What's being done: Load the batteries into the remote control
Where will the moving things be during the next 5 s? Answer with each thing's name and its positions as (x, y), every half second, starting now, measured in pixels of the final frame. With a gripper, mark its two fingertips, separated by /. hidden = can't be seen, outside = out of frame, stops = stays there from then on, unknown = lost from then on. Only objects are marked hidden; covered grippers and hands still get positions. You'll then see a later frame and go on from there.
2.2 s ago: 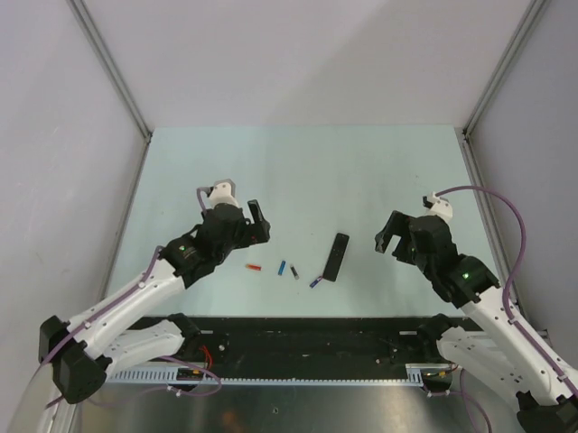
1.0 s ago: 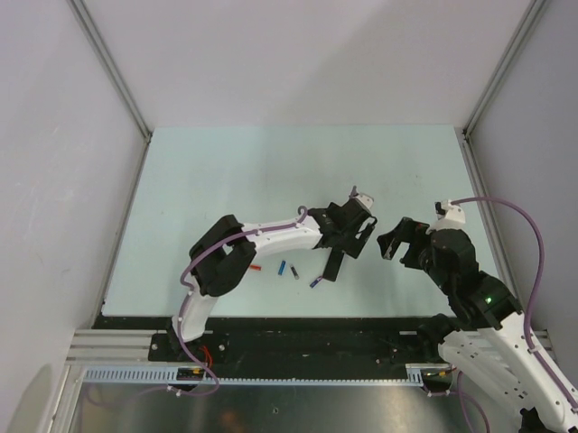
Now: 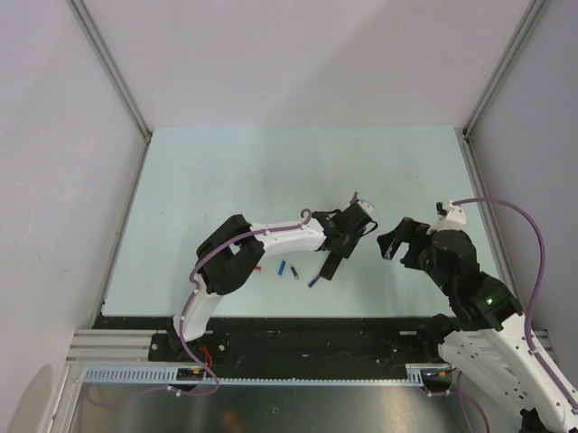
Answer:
black remote control: (335, 256) (326, 235) (311, 212) (306, 213) (307, 212) (307, 212) (317, 210) (321, 220) (316, 225) (316, 225) (299, 224)
black battery cover: (329, 271) (321, 252) (309, 235) (306, 237) (307, 236) (307, 236) (318, 234) hidden hidden hidden hidden
robot's left gripper: (335, 244)/(345, 250) (326, 201)/(337, 204) (310, 199)/(314, 201) (307, 192)/(308, 195) (307, 192)/(308, 195) (306, 193)/(307, 196) (292, 190)/(297, 193) (302, 208)/(320, 214) (310, 218)/(327, 221) (325, 220)/(327, 221) (304, 210)/(305, 210)
robot's right gripper: (379, 238)/(408, 244) (378, 233)/(406, 239) (340, 226)/(357, 225) (310, 234)/(319, 229) (301, 235)/(307, 230) (300, 237)/(303, 234) (311, 237)/(318, 233) (320, 249)/(331, 245) (314, 251)/(325, 246) (314, 252)/(326, 247) (312, 251)/(337, 241)

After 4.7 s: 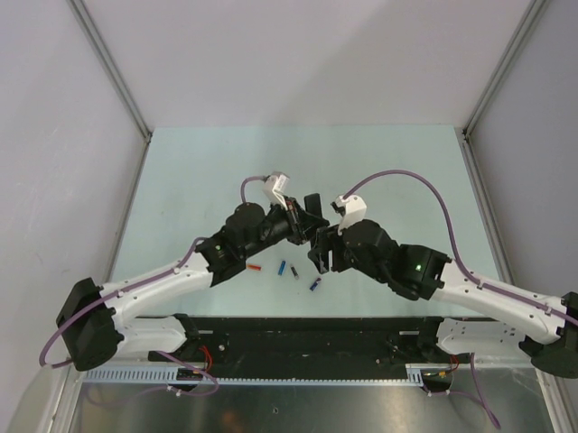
black remote control: (316, 225) (291, 223) (287, 227) (291, 230) (287, 224) (283, 222) (280, 221) stops
black battery cover: hidden (289, 243) (293, 248) (296, 252) (295, 245) (294, 242) stops
robot's left gripper: (325, 220)/(327, 220) (290, 208)/(291, 208) (298, 219)/(298, 219) (303, 223)/(303, 223) (298, 214)/(299, 215) (292, 212)/(293, 212) (288, 210)/(289, 210) stops
robot's right gripper: (310, 253)/(329, 246) (316, 243)/(340, 236) (307, 239)/(321, 239) (299, 244)/(311, 243) (297, 240)/(307, 241) (291, 230)/(296, 233) (288, 231)/(293, 237) (286, 231)/(290, 237) (286, 232)/(288, 236) (285, 233)/(288, 237) (290, 229)/(297, 237)

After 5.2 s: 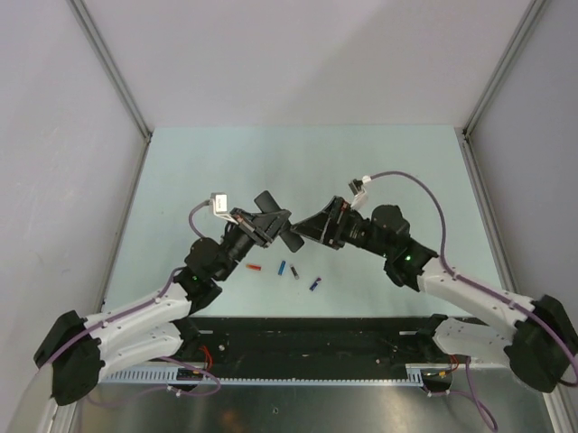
black remote control: (279, 221) (288, 226) (291, 226) (292, 226) (292, 226) (291, 225) (286, 221) (276, 232) (269, 251) (267, 256) (267, 257)
black battery cover: (292, 240) (296, 247) (297, 247) (298, 247) (298, 247) (298, 246) hidden hidden hidden (361, 239) hidden
robot's left gripper: (286, 210)/(287, 210) (296, 218)/(297, 217) (302, 219)/(302, 218) (302, 220)/(303, 219) (302, 219)/(303, 219) (301, 218)/(302, 217) (294, 212)/(295, 211) (283, 223)/(283, 223) (278, 244)/(278, 243) (277, 248)/(277, 247) (277, 248)/(277, 248)
robot's right gripper: (292, 227)/(303, 233) (294, 253)/(322, 243) (294, 261)/(321, 250) (295, 258)/(310, 251) (296, 257)/(308, 252) (297, 256)/(308, 251) (302, 255)/(313, 250) (343, 243)/(355, 242) (357, 244)/(368, 244) (353, 244)/(374, 245) (329, 249)/(352, 247)

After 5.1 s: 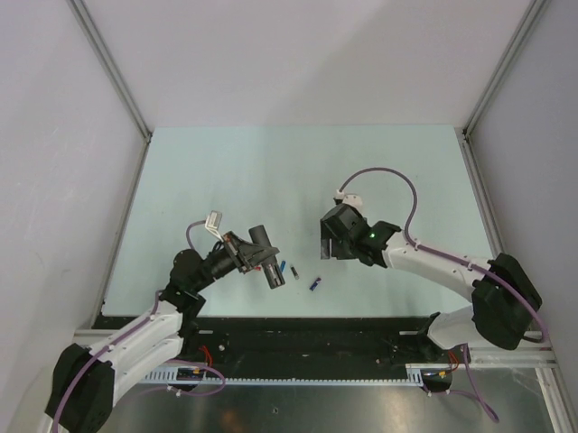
blue and purple battery: (314, 284) hidden hidden hidden hidden hidden hidden hidden hidden (338, 251) (338, 251)
robot's right gripper: (325, 250)/(348, 249) (310, 269)/(330, 270) (308, 282)/(331, 278) (311, 289)/(330, 274) (308, 291)/(324, 275) (307, 286)/(322, 273) (308, 287)/(320, 275) (310, 283)/(320, 275) (328, 259)/(340, 259) (335, 246)/(346, 251) (330, 242)/(346, 250)

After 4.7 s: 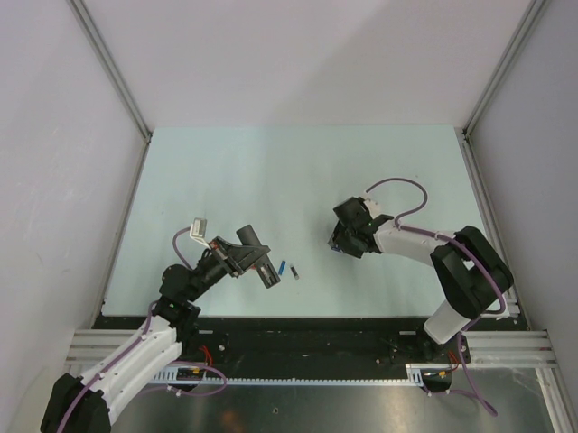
black remote control: (258, 256) (258, 256) (257, 256) (257, 256) (257, 256) (257, 256) (257, 256) (258, 256) (258, 256) (266, 249) (274, 242)
robot's right gripper: (333, 244)/(346, 250) (328, 243)/(348, 249) (322, 250)/(336, 240) (327, 248)/(335, 241) (326, 253)/(333, 247) (327, 252)/(333, 247) (328, 255)/(335, 249) (332, 254)/(337, 250) (328, 255)/(334, 251) (330, 252)/(332, 251) (333, 239)/(333, 239)

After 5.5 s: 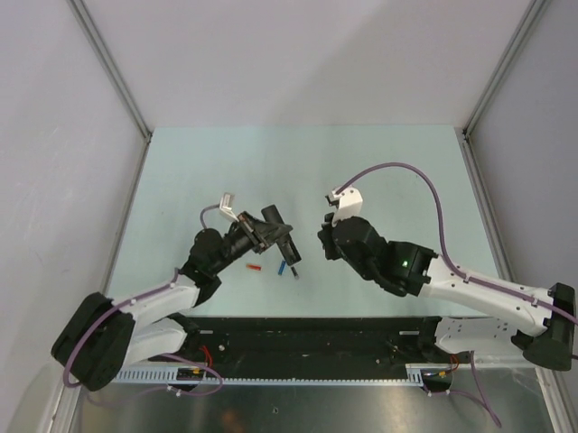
black remote control: (281, 235) (289, 228) (292, 228) (292, 229) (293, 229) (293, 231) (294, 232) (292, 231) stops
robot's left gripper: (290, 227)/(291, 227) (300, 219)/(300, 218) (303, 219)/(303, 218) (304, 221)/(304, 220) (304, 221)/(304, 221) (305, 223)/(305, 222) (304, 224)/(304, 223) (302, 223)/(302, 222) stops
robot's right gripper: (322, 232)/(322, 232) (306, 239)/(306, 239) (299, 235)/(299, 235) (297, 234)/(297, 234) (298, 240)/(298, 240) (299, 243)/(299, 243) (296, 244)/(296, 244) (294, 243)/(294, 243) (293, 243)/(293, 243) (289, 247)/(293, 245) (288, 246)/(294, 244)

